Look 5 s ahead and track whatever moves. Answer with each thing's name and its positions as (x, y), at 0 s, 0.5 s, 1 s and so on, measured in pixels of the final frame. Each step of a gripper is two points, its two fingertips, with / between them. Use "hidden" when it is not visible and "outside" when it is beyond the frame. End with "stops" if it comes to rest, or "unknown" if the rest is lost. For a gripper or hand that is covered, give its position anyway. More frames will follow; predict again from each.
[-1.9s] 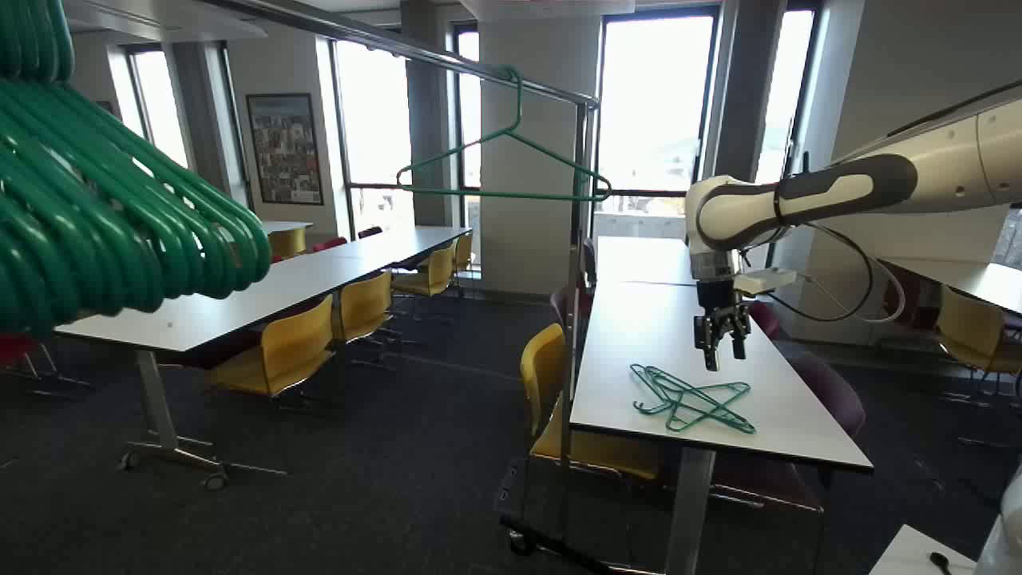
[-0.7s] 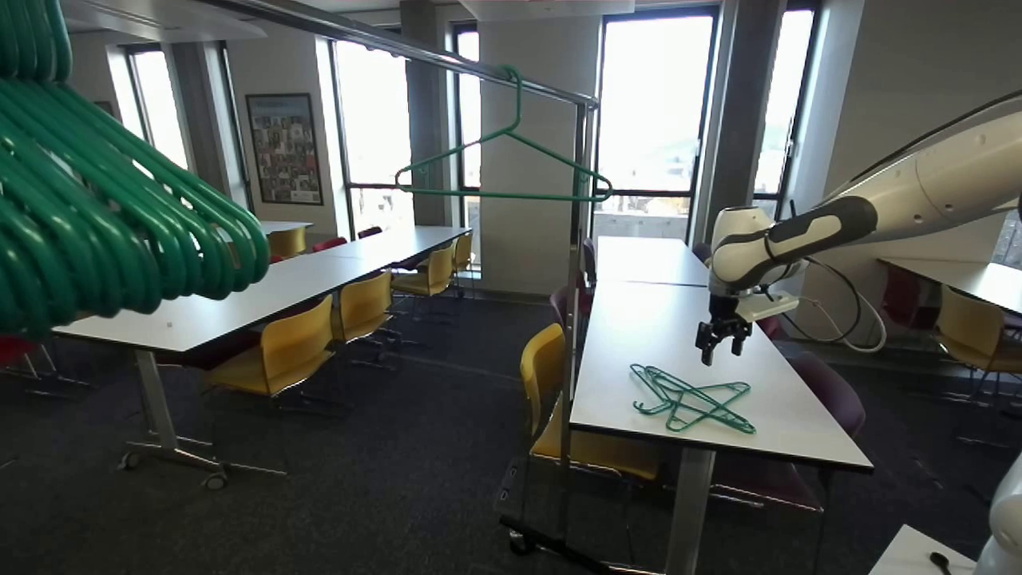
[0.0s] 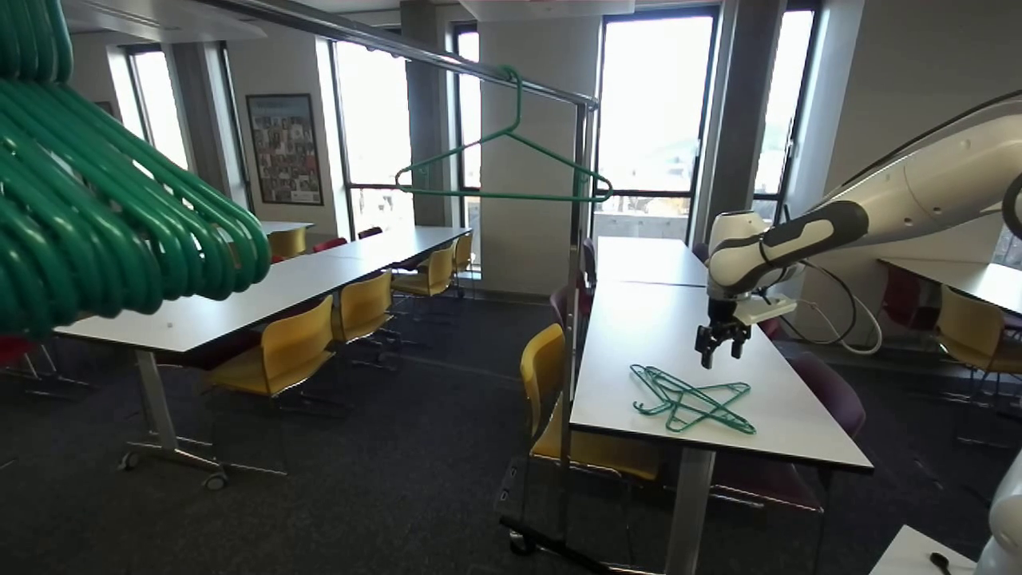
gripper: (734, 356)/(708, 367) (747, 357)/(726, 371) (734, 372)/(719, 382) (730, 373)/(716, 381) (739, 385)/(725, 396) (754, 404)/(730, 409) (758, 402)/(733, 406) (751, 400)/(727, 405) (753, 406)/(731, 413) stops

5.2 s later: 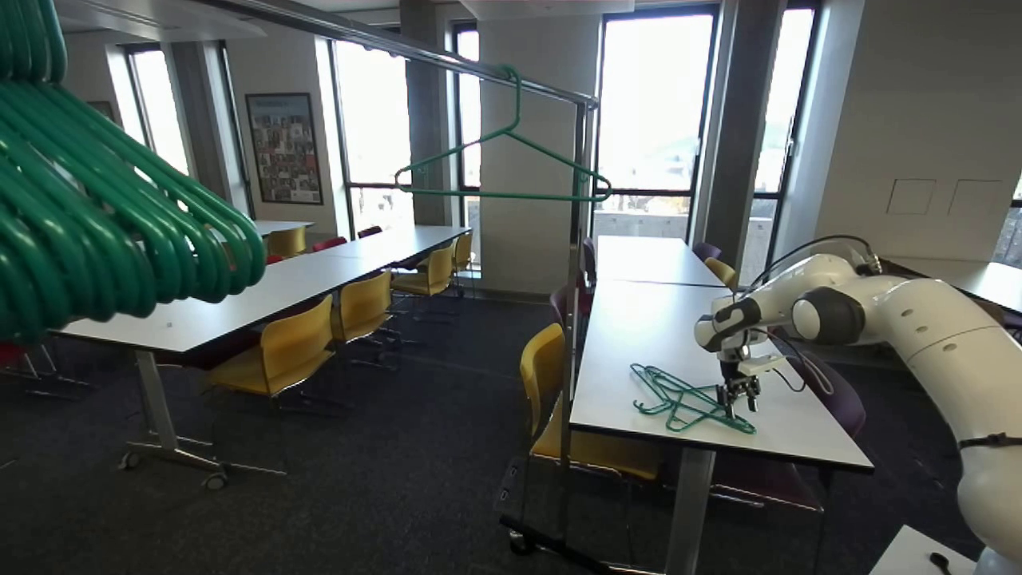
green plastic hanger: (688, 398) (690, 398) (693, 393) (686, 384) (667, 358) (655, 334) (646, 319) (633, 283) (623, 244) (612, 233) (619, 232)
gripper: (753, 409)/(733, 418) (748, 413)/(739, 417) (745, 414)/(743, 415) (740, 410)/(738, 411) (718, 387)/(716, 388) (707, 370)/(706, 369) (702, 362)/(702, 361) (676, 333)/(675, 332) (649, 302)/(648, 301) (620, 298)/(618, 297) (616, 293)/(613, 292)

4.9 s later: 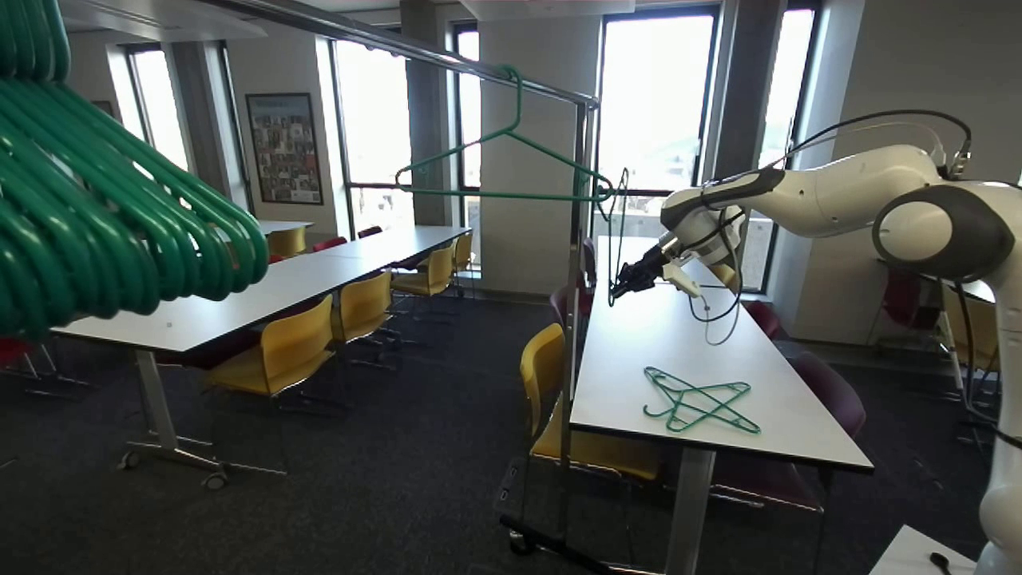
green plastic hanger: (613, 232) (636, 232) (659, 232) (671, 246) (649, 284) (642, 279) (660, 265) (674, 273) (686, 306) (697, 339) (697, 366)
gripper: (614, 297)/(612, 296) (628, 278)/(625, 277) (663, 267)/(659, 266) (678, 313)/(675, 313) (652, 355)/(648, 354) (644, 341)/(641, 339) (654, 301)/(651, 299) (672, 338)/(669, 336) (691, 388)/(687, 386) (680, 397)/(677, 395) (672, 384)/(669, 381)

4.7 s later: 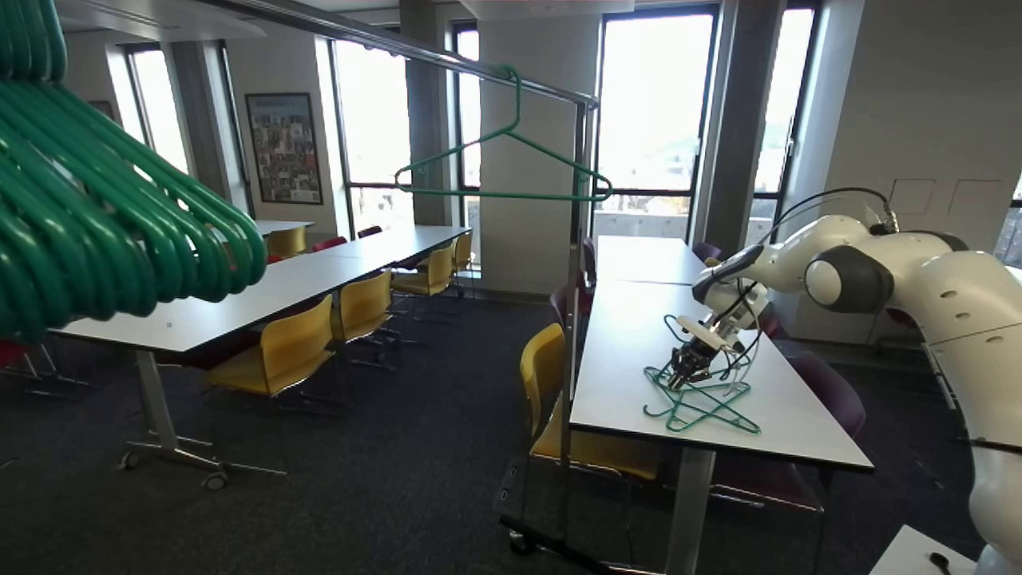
green plastic hanger: (703, 355) (692, 375) (683, 393) stops
gripper: (674, 390)/(672, 388) (672, 386)/(668, 382) (680, 391)/(668, 381) (718, 386)/(688, 372) (762, 381)/(728, 377) (762, 384)/(728, 381) (755, 371)/(725, 373) (742, 368)/(719, 374) (725, 377)/(712, 387) (719, 379)/(720, 393) (719, 381)/(722, 396)

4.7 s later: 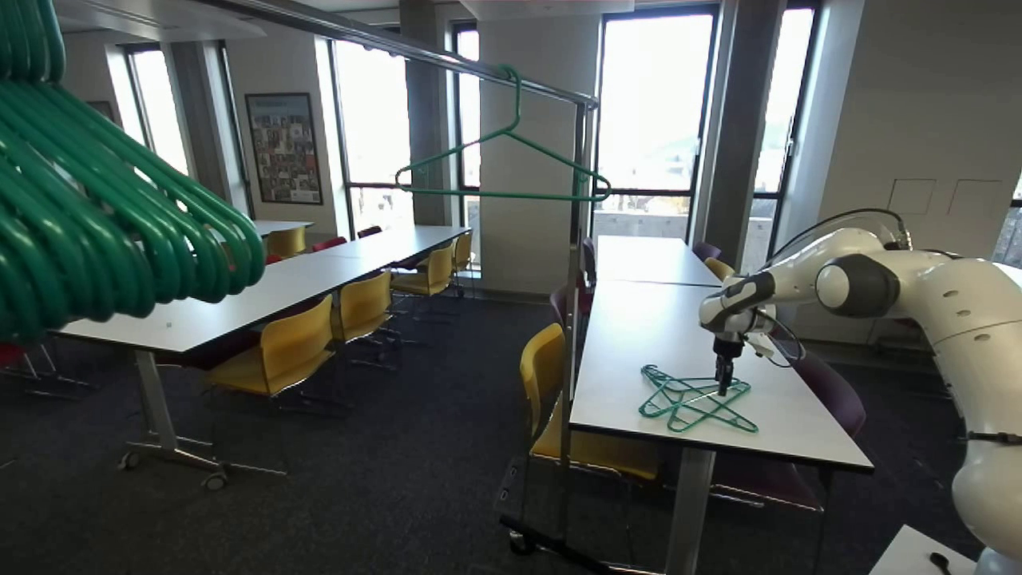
green plastic hanger: (695, 401) (695, 401) (695, 401) (695, 401) (695, 401) (695, 401) (695, 401) (695, 401) (694, 401) (687, 397) (677, 387)
gripper: (719, 380)/(722, 395) (720, 382)/(724, 396) (732, 371)/(738, 387) (733, 378)/(745, 392) (727, 375)/(740, 389) (725, 372)/(738, 387) (722, 374)/(735, 389) (720, 380)/(733, 395) stops

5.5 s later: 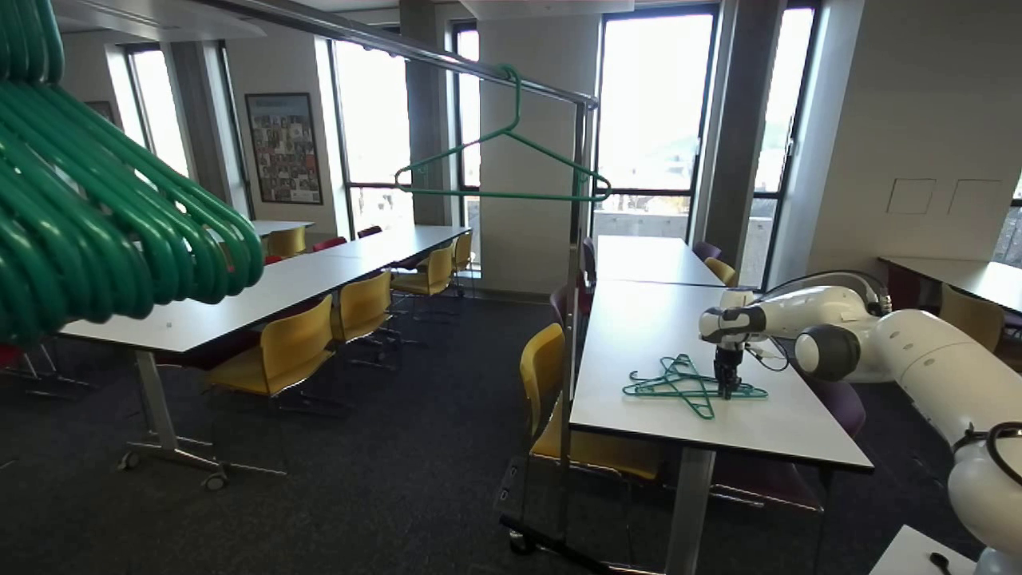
green plastic hanger: (683, 382) (683, 382) (683, 382) (683, 380) (681, 364) (675, 365) (674, 381) (672, 370) (668, 340) (665, 303) (664, 244)
gripper: (722, 393)/(727, 399) (723, 394)/(727, 398) (721, 388)/(730, 397) (725, 392)/(726, 394) (720, 376)/(722, 378) (714, 366)/(716, 368) (713, 383)/(715, 384) (712, 371)/(714, 373) (713, 347)/(715, 349) (713, 318)/(714, 321) (715, 267)/(715, 270)

